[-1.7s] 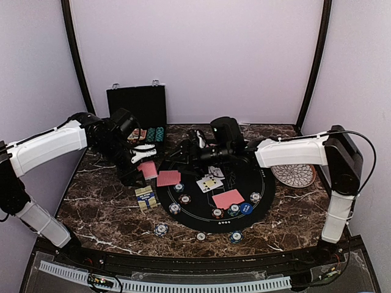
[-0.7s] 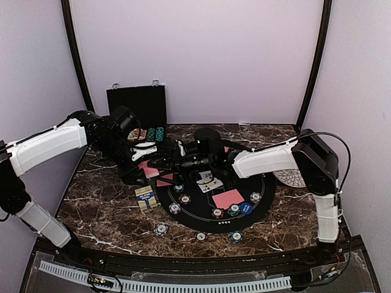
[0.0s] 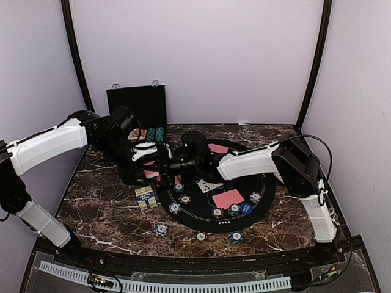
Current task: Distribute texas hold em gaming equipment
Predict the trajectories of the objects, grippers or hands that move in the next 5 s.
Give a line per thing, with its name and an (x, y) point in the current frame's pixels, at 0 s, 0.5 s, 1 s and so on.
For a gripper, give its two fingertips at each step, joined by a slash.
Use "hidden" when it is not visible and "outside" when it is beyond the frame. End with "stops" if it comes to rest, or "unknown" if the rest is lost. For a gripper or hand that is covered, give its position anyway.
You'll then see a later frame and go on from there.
red-backed playing card: (149, 168) (150, 168) (150, 168) (150, 168) (151, 168) (153, 168) (154, 167) (156, 167) (159, 166) (180, 161) (209, 156)
right gripper: (144, 167)/(149, 179) (145, 167)/(151, 179) (146, 167)/(152, 179) (145, 167)/(151, 178) (147, 167)/(153, 177) (152, 165)/(159, 173) (157, 162)/(163, 169) (162, 162)/(165, 167) (166, 162)/(167, 165) (186, 158)/(188, 160) (216, 153)/(217, 155)

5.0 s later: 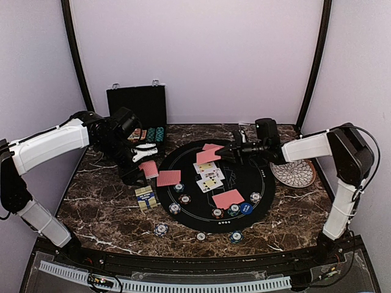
red-backed playing card: (209, 156) (219, 163) (228, 168) (228, 166) (228, 165) (228, 165) (228, 165) hidden hidden hidden hidden
right gripper: (215, 153)/(216, 154) (225, 160)/(226, 161) (234, 165)/(234, 167) (235, 160)/(236, 163) (232, 153)/(234, 159) (199, 147)/(204, 156) (171, 157)/(178, 169) (153, 165)/(162, 179) (146, 167)/(153, 180) (145, 168)/(153, 179) (151, 165)/(160, 175)

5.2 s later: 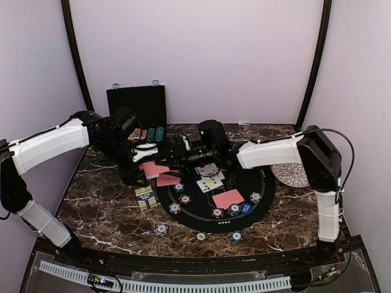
red-backed card deck: (149, 170) (149, 170) (149, 170) (147, 168) (147, 169) (145, 169) (135, 171) (122, 177) (118, 194) (128, 200) (131, 200)
red-backed playing card: (154, 167) (155, 167) (158, 166) (189, 162) (225, 166) (229, 173) stops
left gripper: (150, 159)/(147, 180) (150, 159)/(147, 180) (150, 159)/(147, 180) (149, 159)/(145, 179) (149, 159)/(145, 179) (147, 159)/(143, 179) (138, 161)/(134, 181) (126, 168)/(121, 187) (123, 185)/(117, 204) (134, 192)/(127, 209) (137, 192)/(130, 209)
right gripper: (155, 162)/(163, 173) (161, 162)/(166, 168) (165, 163)/(167, 165) (196, 157)/(197, 159) (231, 162)/(233, 164) (235, 169)/(236, 171) (236, 167)/(237, 172) (239, 162)/(239, 169) (238, 150)/(248, 158) (241, 151)/(253, 161) (243, 147)/(255, 158)

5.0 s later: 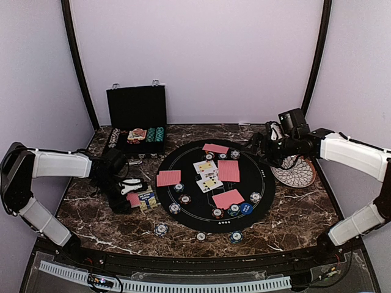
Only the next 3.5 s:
red-backed card deck: (131, 200) (130, 202) (127, 206) stops
left gripper: (137, 192)/(130, 209) (137, 193)/(128, 212) (137, 193)/(124, 217) (134, 172)/(125, 193) (128, 138)/(124, 157) (120, 147)/(119, 163) (113, 157)/(113, 168) (108, 164)/(109, 173)
right gripper: (243, 146)/(255, 158) (244, 147)/(255, 159) (244, 148)/(256, 159) (251, 145)/(260, 156) (267, 144)/(271, 153) (278, 152)/(282, 160) (289, 159)/(293, 167) (298, 165)/(301, 173)

